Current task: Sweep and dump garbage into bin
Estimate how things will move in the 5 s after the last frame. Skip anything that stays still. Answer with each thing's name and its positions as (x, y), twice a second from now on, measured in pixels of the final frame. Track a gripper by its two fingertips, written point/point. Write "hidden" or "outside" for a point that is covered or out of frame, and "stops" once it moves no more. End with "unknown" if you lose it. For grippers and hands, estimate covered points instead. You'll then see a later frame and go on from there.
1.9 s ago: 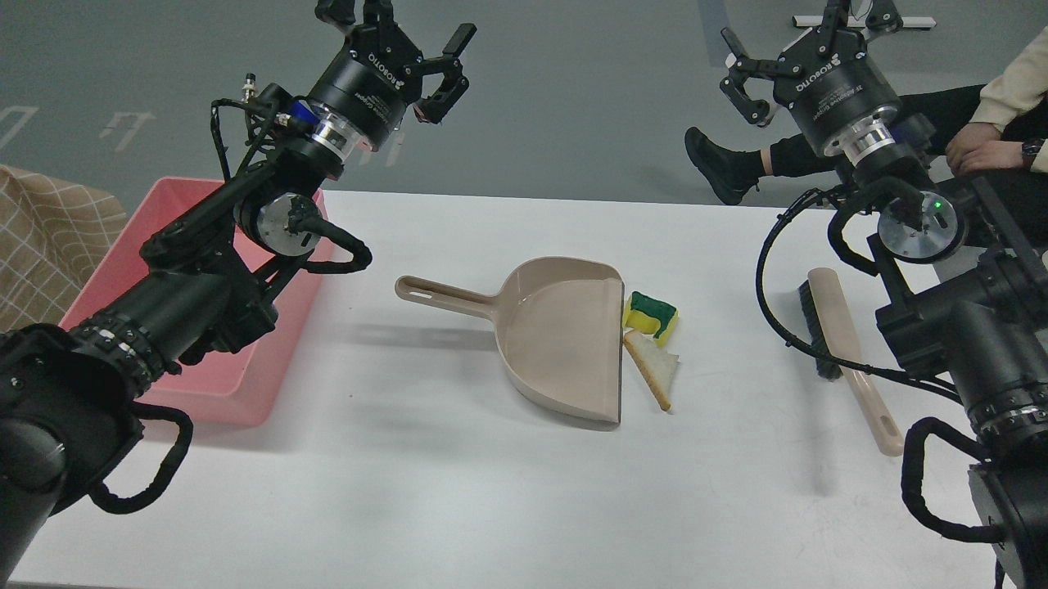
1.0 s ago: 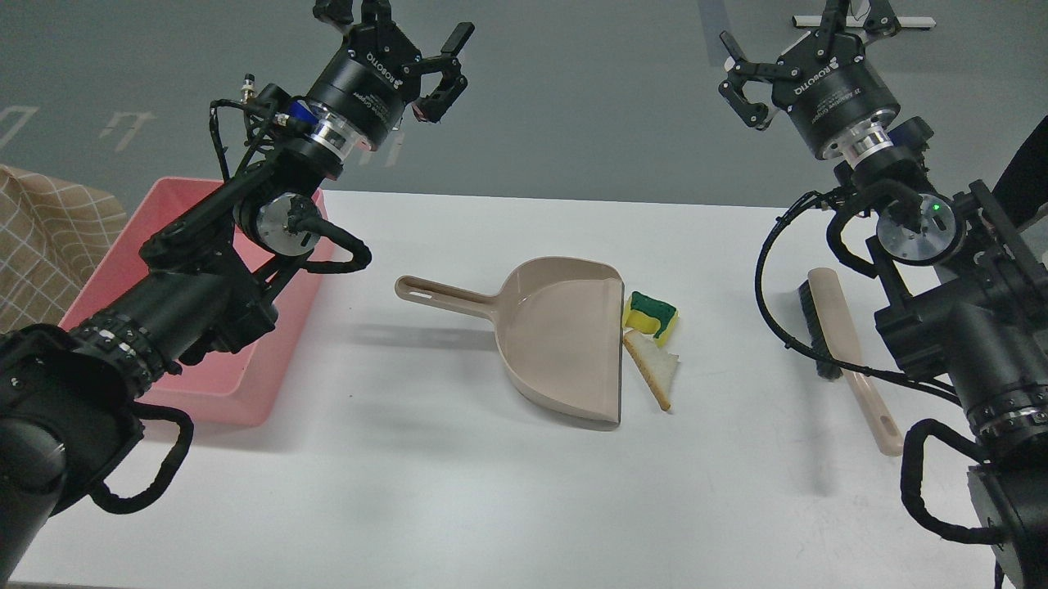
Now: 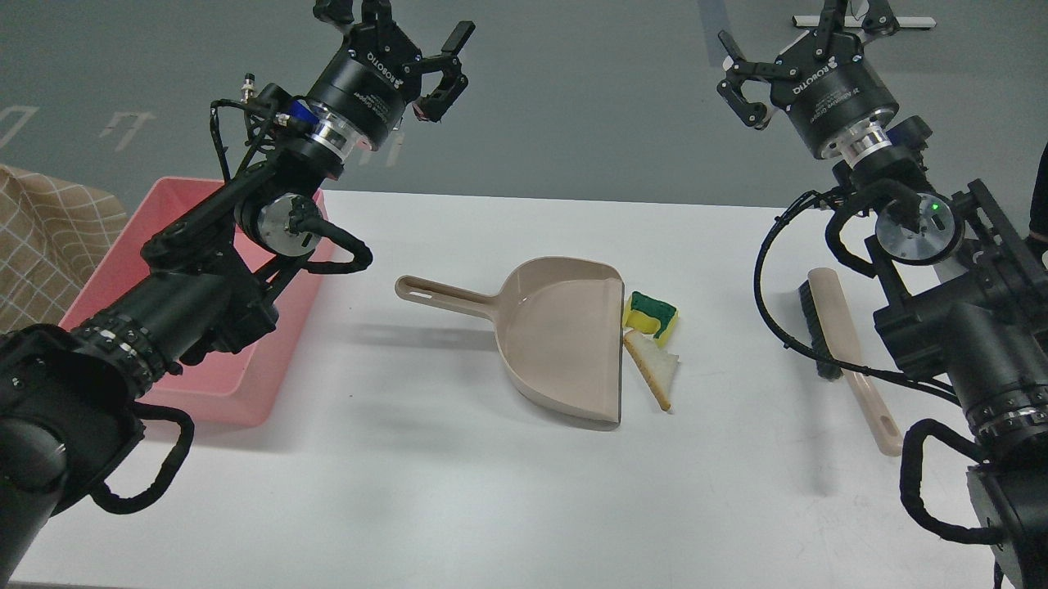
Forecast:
robot's left gripper: outside/(471, 18) outside/(475, 19) outside/(479, 24) outside/(466, 36) (390, 40)/(414, 102) (373, 140)/(386, 187) (380, 207)/(393, 250) (442, 282)/(442, 318) (445, 300)/(437, 334) (455, 293)/(442, 327) (450, 275)/(433, 308)
robot's right gripper: outside/(729, 27) outside/(730, 27) outside/(730, 27) outside/(730, 31) outside/(731, 41) (803, 2)/(727, 67) (812, 22)/(738, 84) (812, 25)/(737, 87) stops

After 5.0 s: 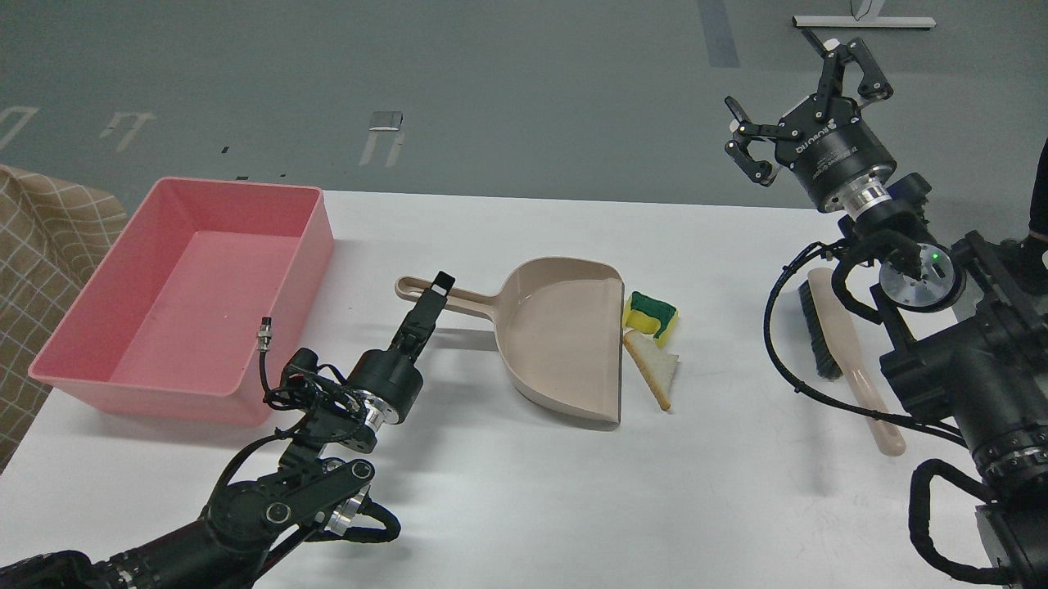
robot's left gripper: (451, 275)/(434, 308) (455, 268)/(438, 297) (461, 274)/(448, 293) (455, 283)/(455, 283) (468, 291)/(468, 291) (464, 282)/(464, 282) (463, 277)/(463, 277) (463, 274)/(463, 274) (467, 277)/(467, 277) stops
robot's right gripper: (808, 32)/(735, 93) (809, 31)/(735, 92) (809, 31)/(735, 92) (809, 29)/(735, 91) (820, 17)/(745, 81) (755, 70)/(721, 145) (700, 124)/(718, 187) (749, 165)/(795, 205) (796, 272)/(854, 297) (833, 353)/(893, 377) (847, 392)/(910, 412)

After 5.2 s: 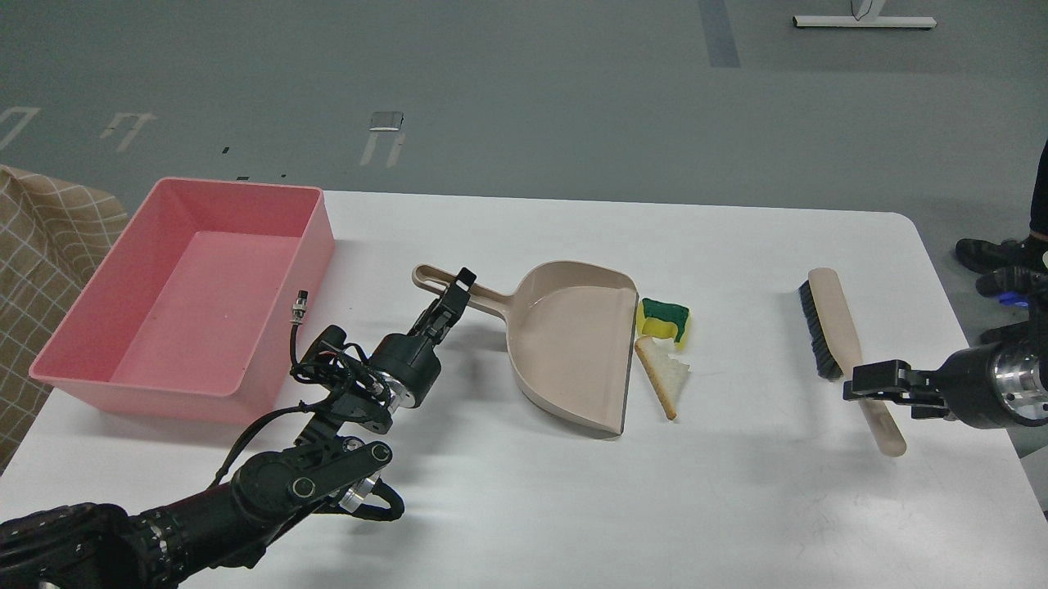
beige hand brush with black bristles: (847, 352) (847, 352) (847, 352) (836, 349) (805, 342) (784, 359) (753, 375) (681, 375) (621, 340) (654, 267) (727, 219)
yellow and green sponge: (663, 322) (664, 322) (664, 322) (665, 322) (665, 322) (665, 322) (657, 323) (606, 322) (552, 324) (544, 326) (534, 315)
triangular bread slice: (663, 375) (663, 375) (663, 375) (663, 375) (663, 375) (663, 375) (662, 375) (623, 372) (559, 368) (537, 363) (526, 350)
robot's left gripper: (473, 279)/(473, 279) (473, 280)/(473, 280) (473, 279)/(473, 279) (472, 278)/(472, 278) (472, 278)/(472, 278) (472, 278)/(472, 278) (472, 278)/(472, 278) (470, 277)/(470, 277) (467, 276)/(467, 276) (467, 272)/(467, 272) (455, 257)/(455, 257)
robot's right gripper: (846, 394)/(906, 413) (838, 398)/(893, 415) (841, 404)/(874, 414) (856, 413)/(856, 413) (824, 396)/(824, 396) (794, 423)/(794, 423) (773, 437)/(773, 437) (701, 458)/(701, 458) (600, 416)/(600, 416) (656, 324)/(656, 324) (730, 282)/(730, 282)

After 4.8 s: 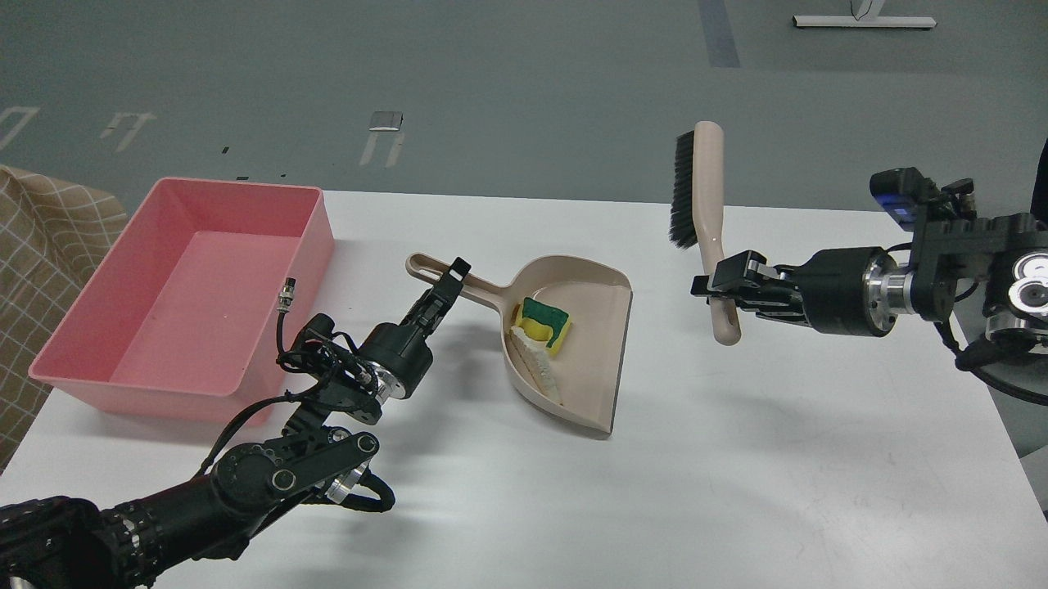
beige dustpan: (547, 332) (530, 313) (526, 280) (480, 225) (397, 169) (309, 149) (240, 152) (170, 181) (100, 210) (82, 204) (77, 182)
beige hand brush with black bristles: (704, 223) (755, 214) (775, 219) (789, 223) (786, 227) (785, 230) (782, 232) (779, 234) stops
yellow and green sponge: (542, 324) (525, 304) (521, 273) (478, 223) (403, 171) (323, 153) (264, 157) (211, 188) (157, 218) (194, 240) (262, 258)
triangular bread slice: (535, 360) (515, 338) (511, 306) (470, 256) (394, 202) (309, 184) (248, 188) (192, 218) (136, 248) (174, 270) (247, 291)
robot's left gripper: (463, 266)/(463, 266) (440, 240)/(440, 240) (433, 214)/(433, 214) (383, 161)/(383, 161) (292, 105)/(292, 105) (195, 72)/(195, 72) (111, 57)/(111, 57) (9, 62)/(9, 62) outside outside outside
robot's right gripper: (706, 290)/(706, 290) (747, 280)/(747, 280) (763, 284)/(763, 284) (776, 286)/(776, 286) (773, 291)/(773, 291) (771, 293)/(771, 293) (769, 294)/(769, 294) (769, 299)/(769, 299) stops

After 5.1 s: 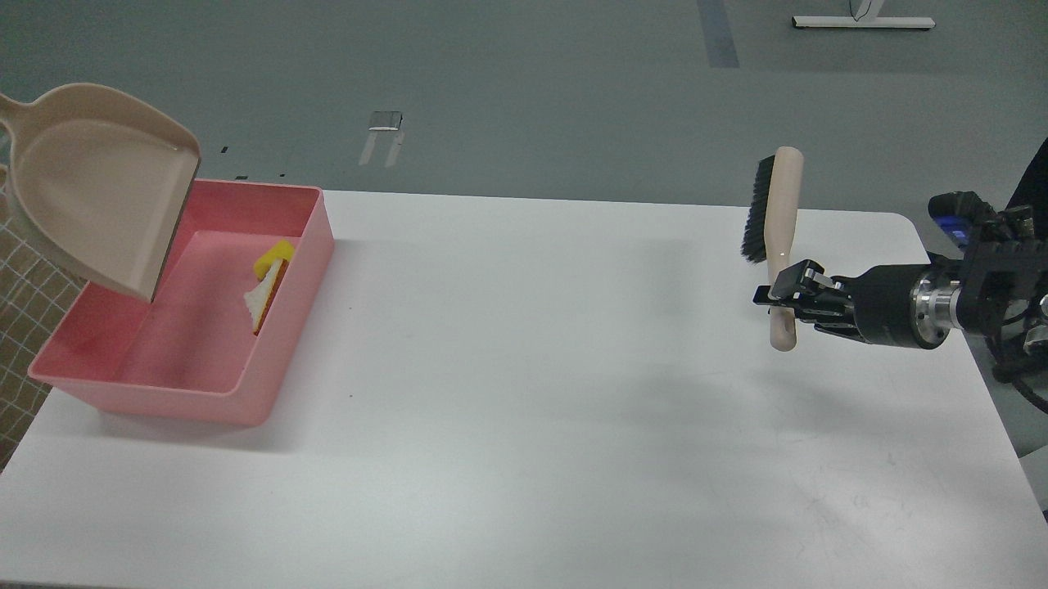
beige dustpan: (75, 177) (138, 142) (247, 134) (421, 182) (535, 274) (526, 281) (519, 288) (531, 302) (540, 311) (537, 317) (535, 321)
beige hand brush with black bristles: (776, 239) (775, 240) (770, 239) (761, 237) (760, 243) (763, 257) (766, 273) (771, 292) (776, 298) (768, 301) (765, 301)
robot's left gripper: outside outside outside (310, 86)/(310, 86) (446, 186)/(446, 186) (435, 196)/(435, 196) (434, 206)/(434, 206) (451, 221)/(451, 221) (456, 234)/(456, 234) (454, 242)/(454, 242) (453, 247)/(453, 247)
robot's right gripper: (763, 302)/(763, 302) (763, 303)/(763, 303) (760, 299)/(760, 299) (749, 300)/(749, 300) (748, 304)/(748, 304) (749, 314)/(749, 314) (757, 336)/(757, 336) (767, 347)/(767, 347) (770, 359)/(770, 359) (762, 362)/(762, 362) (756, 361)/(761, 364)

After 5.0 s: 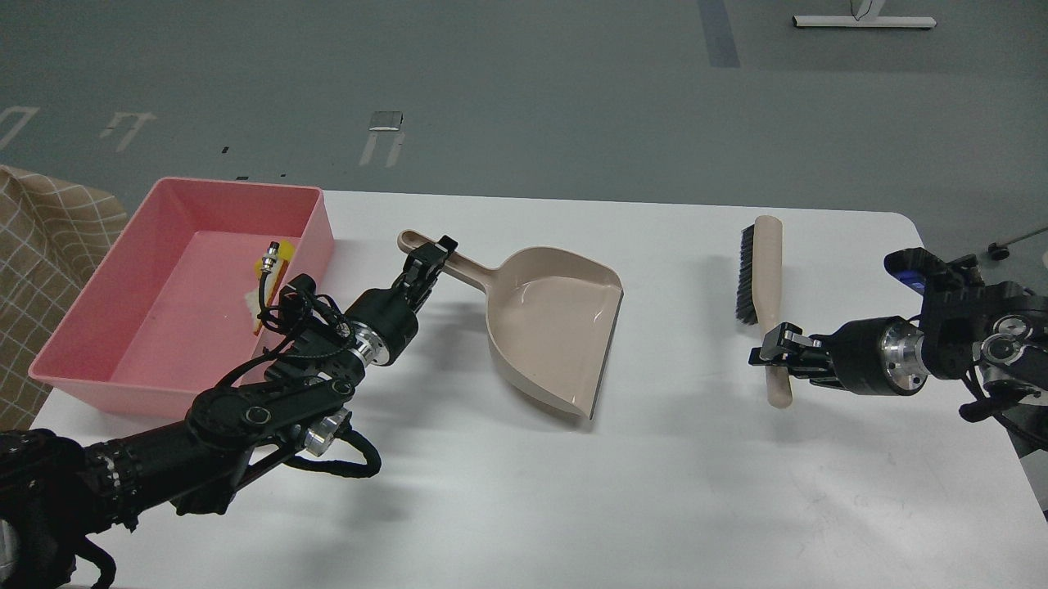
robot's left gripper: (453, 247)/(453, 247) (457, 240)/(450, 259) (455, 232)/(443, 266) (456, 239)/(443, 275) (450, 241)/(436, 281) (434, 253)/(420, 291) (424, 269)/(413, 309) (417, 270)/(410, 313) (360, 116)/(356, 165) outside outside
robot's right gripper: (755, 361)/(761, 364) (752, 357)/(767, 366) (744, 347)/(790, 375) (744, 339)/(792, 368) (754, 322)/(803, 351) (774, 312)/(824, 340) (783, 312)/(835, 340) (791, 264)/(844, 292) (790, 85)/(835, 129) outside outside

